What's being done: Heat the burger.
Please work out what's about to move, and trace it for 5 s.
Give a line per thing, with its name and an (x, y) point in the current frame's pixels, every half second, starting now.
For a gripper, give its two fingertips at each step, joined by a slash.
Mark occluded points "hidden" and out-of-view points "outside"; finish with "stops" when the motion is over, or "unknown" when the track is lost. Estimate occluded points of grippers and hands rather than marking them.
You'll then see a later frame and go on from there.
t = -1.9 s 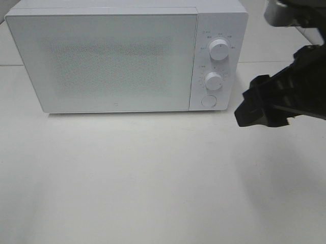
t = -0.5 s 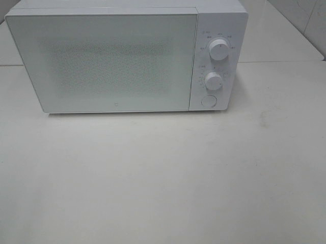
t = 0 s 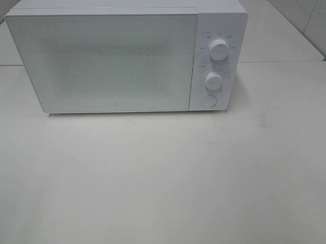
black robot gripper: outside outside outside outside outside (309, 71)/(313, 66) (281, 95)/(285, 90) (242, 116)/(246, 114) (217, 123)/(221, 121) (217, 117)/(221, 115) (240, 121)/(241, 117)

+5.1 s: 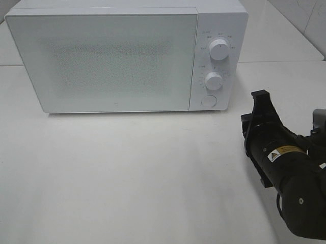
black robot gripper: (245, 123)/(246, 117) (248, 121)/(248, 116) (245, 119)/(246, 114) (232, 119)/(233, 114) (217, 111)/(217, 106) (212, 108)/(213, 104) (210, 107)/(210, 103) (208, 105)/(208, 101) stops

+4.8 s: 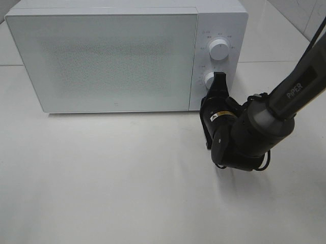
white microwave door: (108, 64) (108, 64) (98, 87) (73, 105) (67, 110) stops
black robot gripper: (207, 103)/(207, 99) (207, 102)/(208, 98) (206, 101)/(207, 97) (206, 101)/(207, 97) (206, 102)/(207, 98) (207, 103)/(207, 98) (210, 107)/(211, 103) (210, 117)/(212, 114) (216, 152)/(216, 146) (250, 173)/(245, 164) (266, 180)/(258, 168)

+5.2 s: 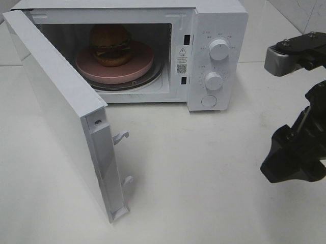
black robot gripper: (270, 181)/(261, 169) (281, 172)/(285, 119) (271, 156)/(257, 97) (233, 129)/(224, 76) (196, 114)/(190, 68) (177, 107)/(172, 64) (159, 105)/(155, 63) (148, 102)/(145, 62) (138, 98)/(136, 61) (130, 94)/(129, 59) (126, 92)/(124, 57)

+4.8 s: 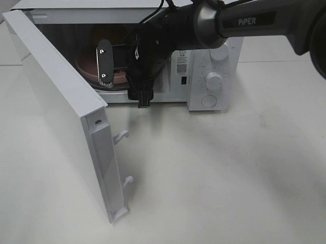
pink plate: (115, 63) (115, 63) (115, 63) (115, 63) (119, 64) (124, 66) (126, 67) (124, 71) (122, 75) (120, 78) (121, 81)
burger: (111, 45) (111, 45) (111, 45) (111, 45) (115, 46) (119, 47) (121, 47) (118, 51) (115, 54) (113, 56) (113, 63)
black robot gripper: (127, 93)/(126, 58) (123, 90)/(122, 56) (121, 92)/(120, 60) (120, 94)/(119, 64) (121, 92)/(120, 71) (122, 88)/(122, 78) (124, 87)/(124, 80) (131, 90)/(130, 84) (138, 94)/(136, 87) (144, 97)/(142, 90) (149, 100)/(147, 94)

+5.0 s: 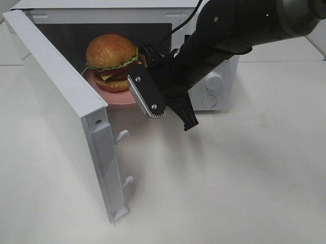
pink plate: (121, 81) (141, 93) (167, 95) (221, 117) (274, 127) (315, 137) (325, 136) hidden hidden hidden hidden
burger: (113, 63) (133, 70) (158, 68) (208, 86) (260, 91) (303, 100) (317, 101) hidden hidden hidden hidden
black robot gripper: (149, 100)/(147, 94) (168, 121)/(166, 115) (195, 135)/(191, 125) (249, 165)/(244, 153) (296, 179)/(291, 165) (325, 190)/(321, 175) outside outside outside outside outside

